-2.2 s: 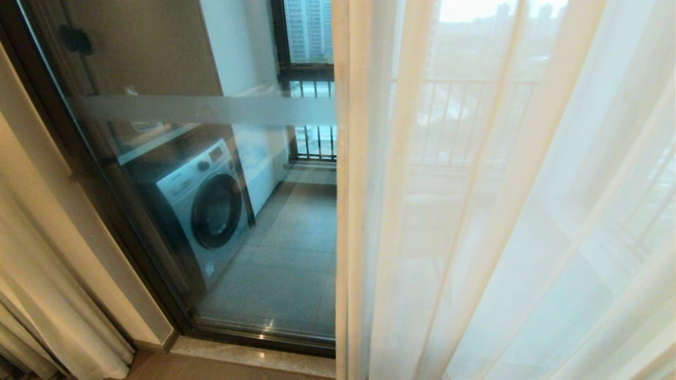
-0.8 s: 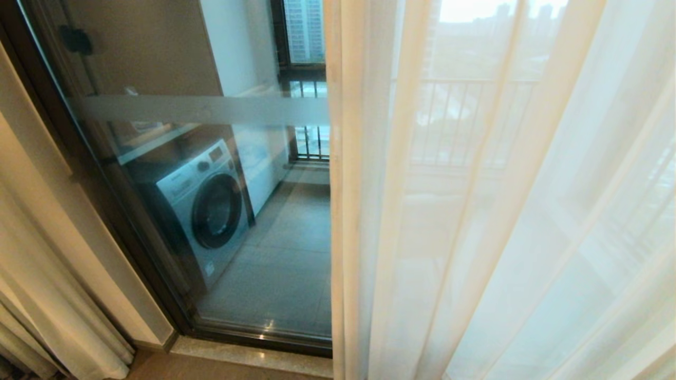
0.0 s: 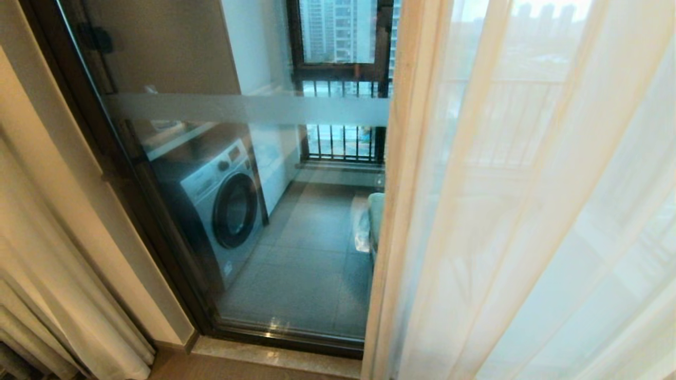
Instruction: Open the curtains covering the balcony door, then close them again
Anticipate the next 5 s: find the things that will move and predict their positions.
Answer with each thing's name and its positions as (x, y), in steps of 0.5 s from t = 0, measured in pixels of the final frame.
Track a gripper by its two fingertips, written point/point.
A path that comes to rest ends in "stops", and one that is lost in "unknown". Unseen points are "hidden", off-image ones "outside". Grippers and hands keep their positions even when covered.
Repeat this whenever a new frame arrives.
white sheer curtain: (49, 293) (54, 284) (53, 283) (52, 283) (53, 280) (60, 268) (66, 256) (69, 250) (64, 259) (53, 298) (53, 298)

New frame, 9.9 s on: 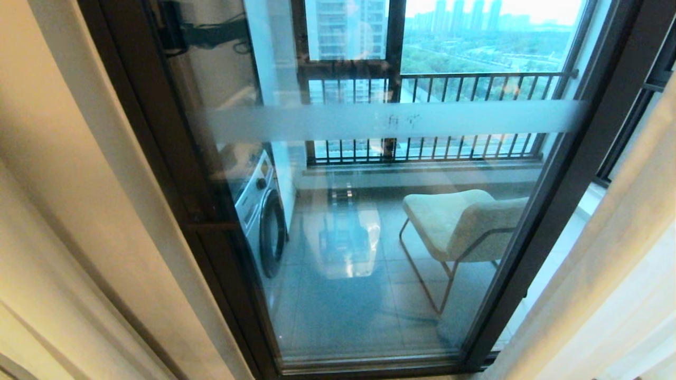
white sheer curtain: (53, 298) (54, 295) (56, 292) (59, 286) (63, 275) (68, 265) (72, 257) (77, 247) (84, 238) (89, 231) (97, 220)
robot's left gripper: outside outside outside outside outside outside outside (0, 49)/(2, 49) (8, 57)/(10, 56) (21, 65)/(23, 64) (62, 68)/(63, 67)

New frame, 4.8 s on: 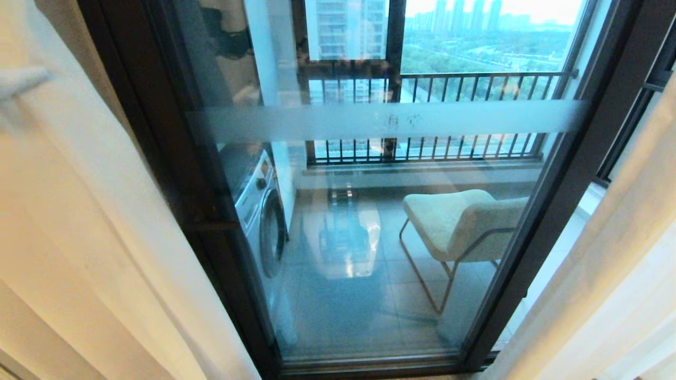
white sheer curtain: (92, 226) (104, 212) (111, 210) stops
robot's left gripper: (39, 70)/(41, 69) (97, 68)/(98, 67) (113, 70)/(114, 69) (116, 72)/(117, 72) stops

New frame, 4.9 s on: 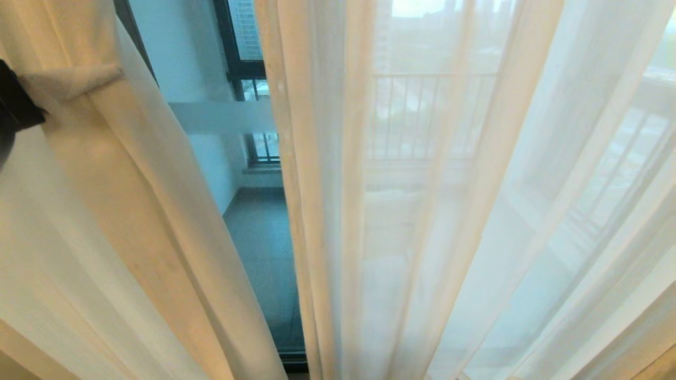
white sheer curtain: (112, 211) (110, 212) (102, 213) (101, 213) (107, 215) (115, 218) (117, 210) (129, 203) (134, 204) (131, 205) (126, 208)
robot's left gripper: (118, 75)/(119, 75) (118, 75)/(119, 74) (118, 75)/(119, 74) (118, 75)/(119, 74) (119, 77)/(120, 77) (119, 77)/(120, 77) (143, 59)/(144, 59) (209, 59)/(210, 58) (225, 97)/(226, 97) (223, 108)/(224, 108) (196, 109)/(197, 109)

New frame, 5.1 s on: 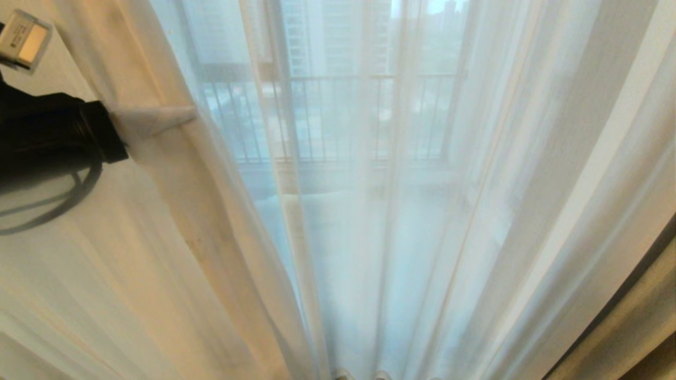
white sheer curtain: (126, 209) (120, 213) (114, 212) (104, 217) (93, 223) (80, 236) (74, 245) stops
robot's left gripper: (190, 110)/(191, 109) (163, 105)/(164, 105) (141, 103)/(158, 99) (90, 106)/(122, 97) (35, 147)/(80, 136) outside/(52, 159) outside/(35, 154) outside/(27, 181) (27, 230)/(28, 230) (73, 298)/(74, 298) outside

